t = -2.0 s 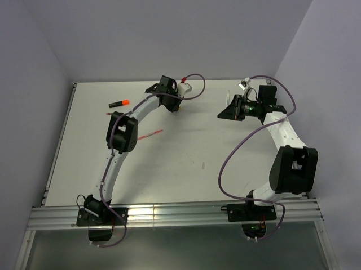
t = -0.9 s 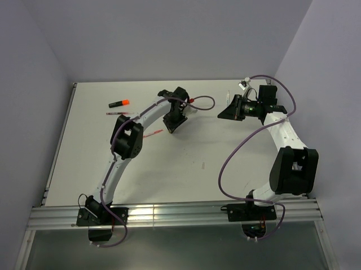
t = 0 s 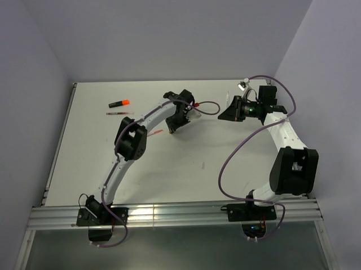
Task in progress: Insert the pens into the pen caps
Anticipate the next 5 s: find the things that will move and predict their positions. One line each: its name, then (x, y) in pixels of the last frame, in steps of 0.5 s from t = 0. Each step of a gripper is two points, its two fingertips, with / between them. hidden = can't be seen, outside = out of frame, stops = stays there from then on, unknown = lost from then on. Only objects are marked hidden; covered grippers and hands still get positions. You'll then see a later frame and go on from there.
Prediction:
white pen with yellow tip: (227, 103) (216, 98) (199, 98) (189, 99) stops
yellow pen cap: (170, 132) (164, 95) (166, 74) (176, 75) (184, 81) (186, 84) (184, 82) (184, 81) (185, 84) stops
robot's left gripper: (172, 133)/(172, 133) (172, 110)/(172, 110) (164, 67)/(164, 67) (180, 76)/(180, 76) (186, 82)/(186, 82) (186, 83)/(186, 83) (184, 81)/(184, 81) (184, 81)/(184, 81) (186, 83)/(186, 83) (186, 87)/(186, 87) (186, 87)/(186, 87)
robot's right gripper: (218, 117)/(220, 117) (218, 106)/(219, 106) (188, 115)/(189, 114) (182, 117)/(183, 116) stops

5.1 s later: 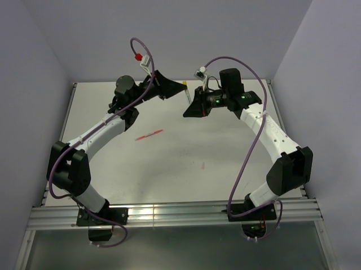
robot's left gripper: (186, 86)/(186, 86) (171, 76)/(173, 78) (178, 78)/(180, 81) (185, 82)/(186, 85) (186, 82)/(187, 84) (186, 84)/(186, 84) (185, 78)/(185, 78) (184, 84)/(185, 84) (184, 85)/(184, 85) (183, 77)/(183, 77) (184, 81)/(184, 81)

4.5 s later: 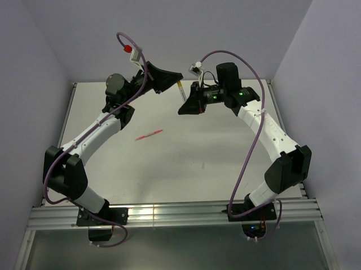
white pen with yellow tip: (183, 93) (183, 94) (183, 92) (183, 89) (183, 85) (180, 86) (179, 89) hidden hidden hidden hidden
yellow pen cap: (179, 83) (179, 85) (180, 83) (180, 78) (180, 73) (178, 74) (178, 78) hidden hidden hidden hidden
robot's left gripper: (183, 77)/(183, 77) (184, 81)/(184, 81) (184, 80)/(184, 80) (178, 76)/(178, 76) (174, 77)/(177, 79) (180, 80)/(182, 81) (177, 87)/(177, 87) (136, 114)/(136, 114) (122, 118)/(122, 118) (124, 117)/(124, 118) (123, 114)/(124, 118)
robot's right gripper: (178, 111)/(179, 109) (180, 112)/(180, 111) (180, 111)/(180, 109) (175, 110)/(176, 109) (175, 103)/(176, 102) (172, 103)/(173, 102) (176, 106)/(179, 102) (206, 108)/(216, 104) (210, 110)/(220, 106) stops

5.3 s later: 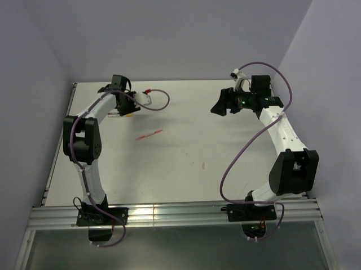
slim pink-red pen: (149, 134) (149, 134) (150, 136) (151, 138) (171, 106) (191, 84) (199, 92) (208, 100) (225, 108) (241, 116) (244, 121)
robot's left gripper: (126, 106)/(128, 113) (150, 120)/(154, 127) (151, 133)/(154, 137) (152, 136)/(153, 137) (175, 91)/(175, 91) (194, 84)/(194, 84) (200, 92)/(200, 92) (204, 95)/(204, 95) (194, 99)/(202, 100) (189, 155)/(199, 160) (194, 161)/(203, 163)
robot's right gripper: (211, 110)/(223, 106) (213, 112)/(226, 109) (218, 114)/(232, 111) (221, 114)/(235, 110) (215, 103)/(225, 102) (194, 102)/(201, 100) (192, 100)/(197, 100) (193, 106)/(195, 106) (200, 109)/(201, 109) (232, 122)/(233, 123) (234, 129)/(235, 129)

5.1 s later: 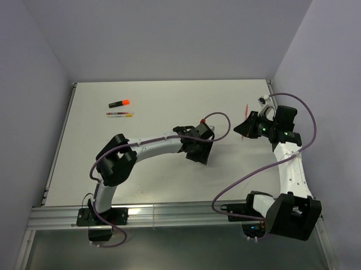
slim pink-red pen: (245, 122) (245, 122) (245, 122) (245, 122) (239, 107) (208, 97) (195, 97) (191, 100) (191, 100) (191, 100) (190, 95)
clear pinkish pen cap: (203, 165) hidden (207, 167) (208, 165) hidden (173, 72) (180, 73) (184, 75) (184, 77) (184, 80) (184, 77)
robot's left gripper: (197, 161)/(206, 163) (198, 164)/(203, 166) (200, 163)/(206, 166) (204, 163)/(204, 163) (187, 123)/(187, 123) (167, 71)/(167, 71) (181, 70)/(181, 70) (183, 70)/(183, 70) (183, 74)/(183, 74) stops
robot's right gripper: (235, 129)/(236, 129) (234, 129)/(236, 129) (235, 128)/(236, 129) (235, 129)/(236, 129) (229, 115)/(230, 115) (198, 112)/(198, 111) (184, 110)/(184, 109) (183, 112)/(183, 111) (183, 112)/(184, 111) (183, 112)/(184, 111) (182, 107)/(183, 106)

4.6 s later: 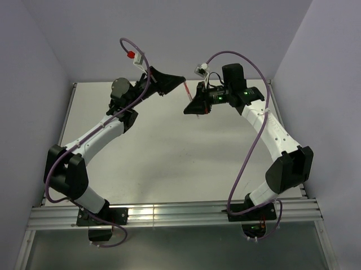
slim pink-red pen: (191, 100) (190, 93) (190, 90) (190, 92) (189, 89) (183, 87) (159, 90) (131, 110) (123, 124) (123, 119) hidden
clear pinkish pen cap: (184, 81) (184, 76) (184, 73) (183, 74) (183, 72) (178, 70) (169, 70) hidden hidden hidden hidden
robot's left gripper: (184, 78)/(184, 78) (183, 73)/(183, 73) (184, 70)/(184, 70) (183, 73)/(183, 73) (183, 71)/(183, 71) (183, 69)/(183, 69) (152, 59)/(152, 59) (141, 107)/(141, 107) (135, 126)/(135, 126) (135, 120)/(135, 120) (135, 115)/(135, 120)
robot's right gripper: (183, 112)/(184, 111) (181, 104)/(181, 103) (181, 100)/(181, 100) (181, 102)/(181, 102) (180, 99)/(181, 99) (180, 99)/(180, 98) (184, 122)/(190, 114) (197, 120)/(206, 113) stops

